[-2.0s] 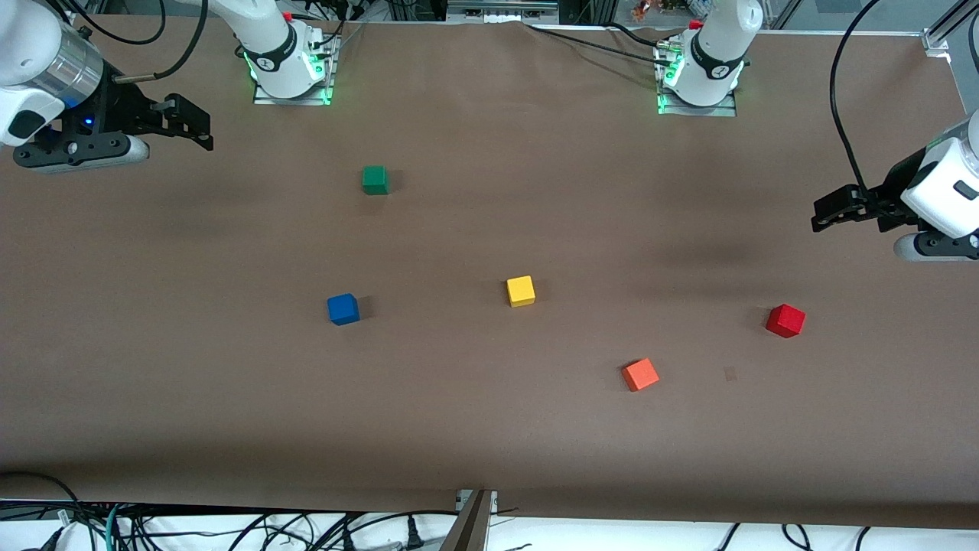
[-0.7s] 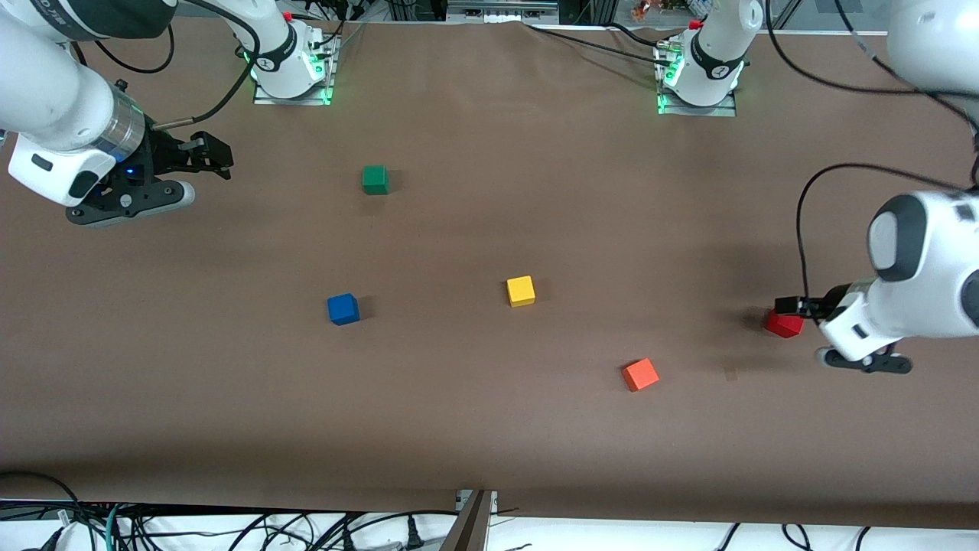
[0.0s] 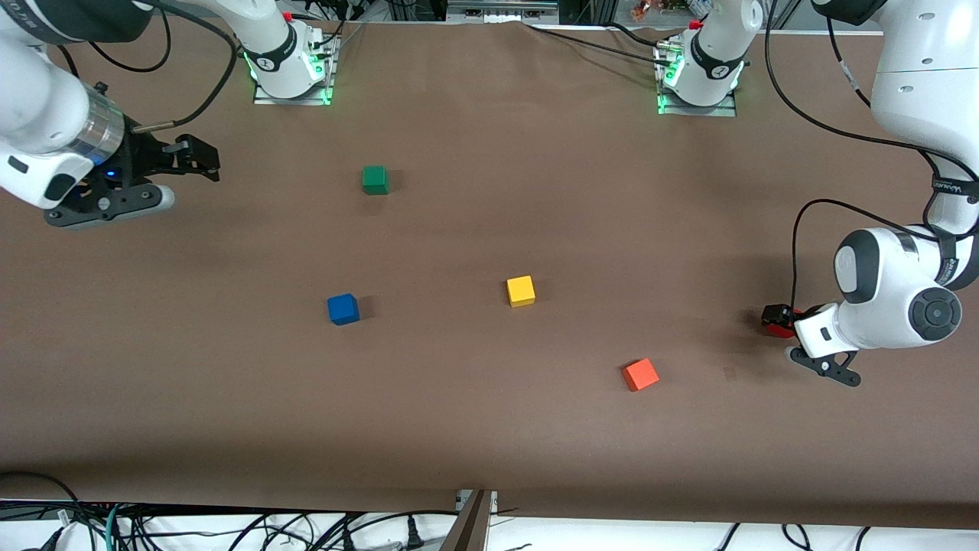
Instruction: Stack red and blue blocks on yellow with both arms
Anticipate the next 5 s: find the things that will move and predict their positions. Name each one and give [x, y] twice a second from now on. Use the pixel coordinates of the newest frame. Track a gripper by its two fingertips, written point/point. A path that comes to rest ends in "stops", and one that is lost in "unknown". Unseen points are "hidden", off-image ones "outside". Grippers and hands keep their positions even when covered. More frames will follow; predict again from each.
red block: [782, 321] [782, 324] [782, 326] hidden hidden hidden hidden hidden hidden [520, 280] [520, 280]
robot's left gripper: [767, 321]/[806, 339] [773, 315]/[812, 332] [777, 322]/[800, 332] [703, 321]/[729, 327] [582, 285]/[607, 285] [525, 274]/[550, 271] [509, 279]/[533, 275] [508, 283]/[534, 279] [541, 309]/[588, 303] [692, 307]/[748, 300] [793, 240]/[858, 239]
robot's right gripper: [155, 190]/[214, 178] [143, 194]/[201, 183] [161, 192]/[220, 180] [182, 204]/[240, 194] [285, 280]/[335, 276] [317, 315]/[361, 313] [325, 323]/[366, 321] [336, 321]/[355, 320] [325, 307]/[338, 306] [327, 304]/[361, 301] [336, 299]/[376, 290]

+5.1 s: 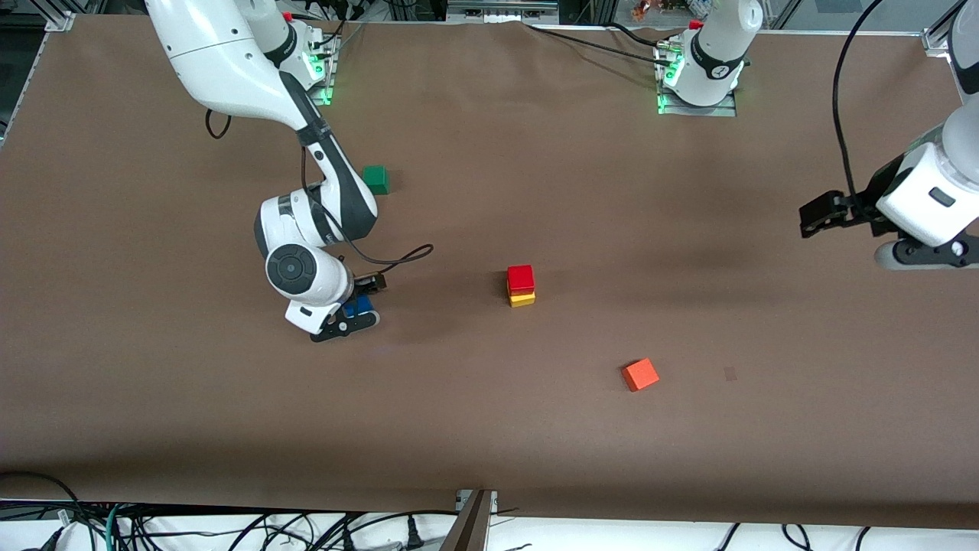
blue block: [356, 308] [350, 309] [373, 291] [450, 253] [512, 243] [519, 261] stops
robot's left gripper: [805, 230]/[870, 228] [815, 215]/[875, 210] [815, 217]/[875, 212] [805, 228]/[864, 225] [781, 228]/[841, 228] stops
robot's right gripper: [334, 301]/[373, 290] [336, 304]/[359, 297] [340, 287]/[367, 283] [438, 236]/[466, 236] [505, 233]/[531, 233] [505, 251]/[530, 251] [506, 257]/[531, 256] [506, 257]/[532, 257] [505, 259]/[535, 258] [496, 259]/[540, 258] [425, 273]/[474, 281]

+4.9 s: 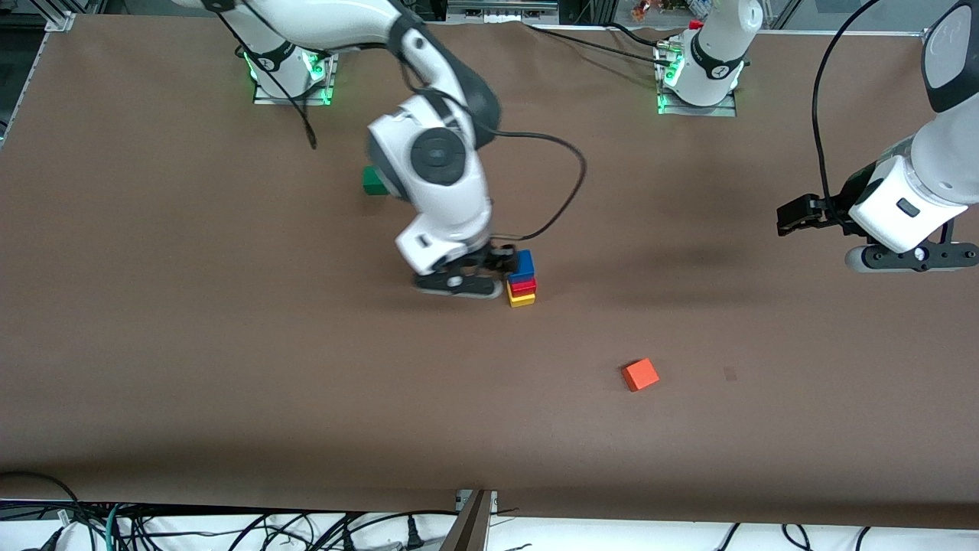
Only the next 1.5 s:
robot's right gripper: [450, 272]/[498, 277] [334, 249]/[387, 256] [218, 186]/[274, 188] [150, 169]/[205, 166]

